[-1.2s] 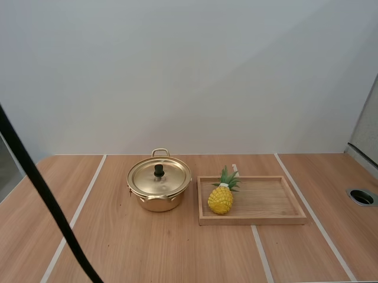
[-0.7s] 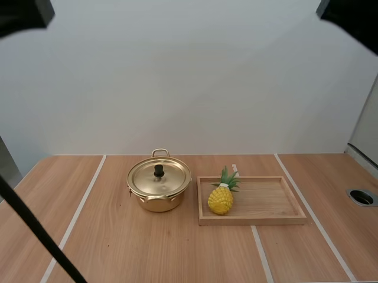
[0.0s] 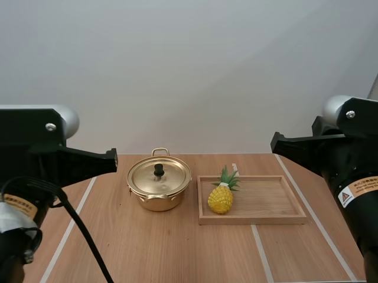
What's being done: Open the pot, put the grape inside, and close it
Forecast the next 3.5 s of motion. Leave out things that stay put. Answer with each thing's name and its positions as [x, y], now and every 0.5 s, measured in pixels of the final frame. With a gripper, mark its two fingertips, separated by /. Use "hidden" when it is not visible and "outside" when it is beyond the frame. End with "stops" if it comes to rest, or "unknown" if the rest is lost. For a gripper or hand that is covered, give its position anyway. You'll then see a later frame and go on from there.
robot's left gripper: [58, 128]/[58, 128] [91, 166]/[91, 166] [102, 199]/[102, 199] stops
robot's right gripper: [320, 123]/[320, 123] [298, 168]/[298, 168] [289, 208]/[289, 208] [284, 210]/[284, 210] [282, 209]/[282, 209] [270, 211]/[270, 211] stops

